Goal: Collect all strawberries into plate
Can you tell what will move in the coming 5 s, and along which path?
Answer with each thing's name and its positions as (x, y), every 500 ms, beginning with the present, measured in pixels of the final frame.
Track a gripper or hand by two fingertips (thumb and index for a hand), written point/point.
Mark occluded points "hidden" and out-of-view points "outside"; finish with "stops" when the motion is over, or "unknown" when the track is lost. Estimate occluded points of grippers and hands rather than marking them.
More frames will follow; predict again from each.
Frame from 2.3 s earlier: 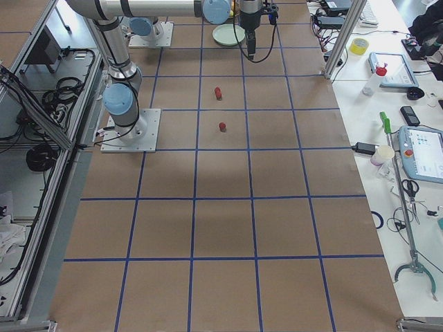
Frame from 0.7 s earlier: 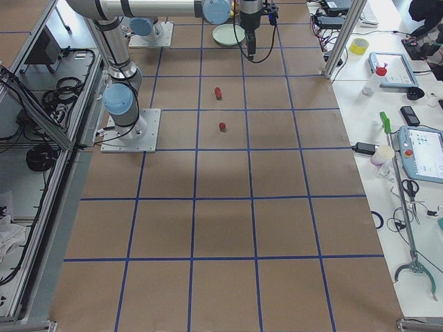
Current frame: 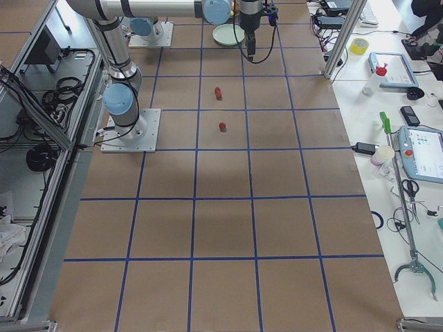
red strawberry: (222, 127) (222, 127) (222, 127) (222, 127) (222, 127) (222, 127) (226, 113) (232, 96) hidden hidden hidden
robot's left gripper: outside outside outside outside/(228, 2) outside/(227, 4) outside/(227, 3) outside/(227, 6) outside/(230, 7) outside/(230, 8) (227, 2)/(228, 12) (226, 9)/(227, 17)
robot's right gripper: (248, 46)/(250, 60) (240, 65)/(242, 78) (224, 98)/(226, 111) (219, 112)/(221, 127) (224, 118)/(224, 132) (223, 123)/(224, 132) (223, 126)/(223, 131) (235, 102)/(235, 107) (230, 74)/(230, 79) (223, 64)/(223, 69) (219, 64)/(219, 70)

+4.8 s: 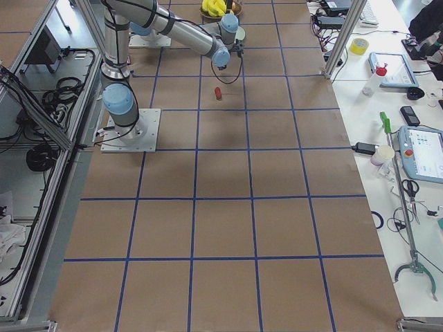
human hand: outside outside outside outside outside outside outside outside outside (395, 44)/(387, 42) (381, 53)/(374, 52)
robot's left gripper: (226, 7)/(227, 16) (226, 9)/(227, 18) (227, 14)/(228, 22) (228, 34)/(230, 40) (223, 53)/(222, 60) (218, 60)/(216, 68) (218, 61)/(216, 69) (217, 61)/(216, 69) (218, 60)/(217, 68) (224, 57)/(222, 65) (224, 56)/(223, 64)
robot's right gripper: (220, 64)/(221, 69) (217, 62)/(218, 71) (222, 65)/(224, 77) (218, 79)/(219, 88) (216, 80)/(217, 90) (218, 78)/(218, 88) (218, 80)/(218, 89) (218, 85)/(219, 93) stops

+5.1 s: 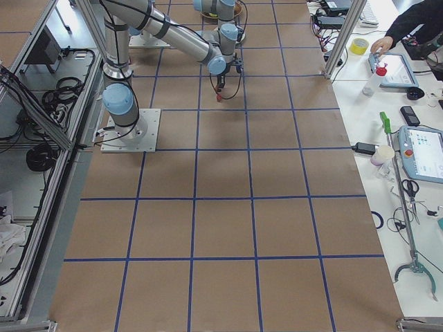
red strawberry: (219, 89) (219, 89) (220, 88) (222, 84) (225, 78) (227, 73) hidden hidden hidden hidden hidden
human hand: (379, 55)/(372, 53) (379, 55)/(372, 54) (379, 55)/(372, 54) (381, 54)/(373, 54) (385, 54)/(376, 54) (388, 54)/(379, 54) (387, 53)/(379, 53) (390, 50)/(382, 49) (399, 40)/(390, 41) (407, 31)/(399, 33) (413, 24)/(405, 27)
robot's right gripper: (218, 87)/(219, 91) (218, 87)/(219, 91) (219, 87)/(219, 91) (221, 86)/(221, 89) (226, 79)/(227, 83) (226, 67)/(226, 71) (229, 57)/(230, 62) stops

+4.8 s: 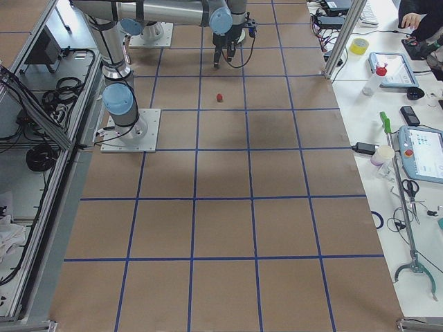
robot's left gripper: (217, 59)/(216, 67) (217, 61)/(216, 68) (217, 64)/(217, 67) (225, 50)/(225, 54) (237, 29)/(237, 32) (235, 23)/(236, 26) (229, 26)/(230, 29) (233, 13)/(235, 20) outside/(241, 2) outside (237, 6)/(240, 14)
robot's right gripper: (229, 57)/(229, 61) (228, 57)/(229, 61) (228, 57)/(229, 61) (228, 57)/(229, 62) (228, 57)/(228, 62) (229, 51)/(229, 56) (229, 55)/(229, 60) (224, 64)/(224, 68) (222, 63)/(223, 71) (226, 60)/(228, 72) (222, 78)/(225, 89)

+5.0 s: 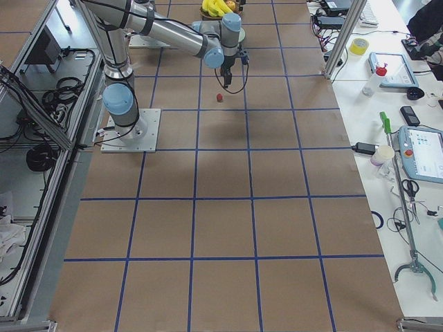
red strawberry: (219, 97) (219, 97) (219, 97) (219, 97) (220, 96) (226, 90) hidden hidden hidden hidden hidden
robot's left gripper: (237, 3)/(240, 12) (235, 32)/(236, 39) (230, 52)/(230, 59) (224, 63)/(223, 70) (221, 66)/(220, 73) (221, 70)/(221, 73) (230, 59)/(230, 62) (241, 34)/(241, 37) (238, 25)/(238, 27) (231, 29)/(231, 32) (233, 27)/(232, 32)
robot's right gripper: (223, 76)/(226, 87) (218, 89)/(220, 100) (220, 88)/(221, 99) (220, 91)/(220, 101) (220, 95)/(220, 99) (225, 87)/(225, 92) (228, 77)/(228, 82) (227, 64)/(227, 69) (226, 58)/(226, 63) (225, 65)/(225, 70) (226, 58)/(228, 71)

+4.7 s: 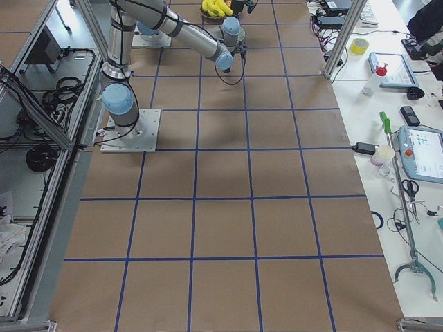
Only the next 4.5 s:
robot's left gripper: (231, 30)/(231, 33) (234, 23)/(234, 30) (236, 27)/(238, 33) (232, 49)/(234, 54) (227, 64)/(228, 70) (226, 65)/(226, 72) (225, 65)/(225, 72) (224, 66)/(224, 72) (225, 67)/(225, 70) (236, 47)/(236, 50)
robot's right gripper: (225, 63)/(225, 72) (229, 57)/(231, 70) (238, 56)/(242, 69) (247, 50)/(252, 63) (247, 44)/(252, 57) (240, 37)/(244, 51) (241, 33)/(245, 46) stops

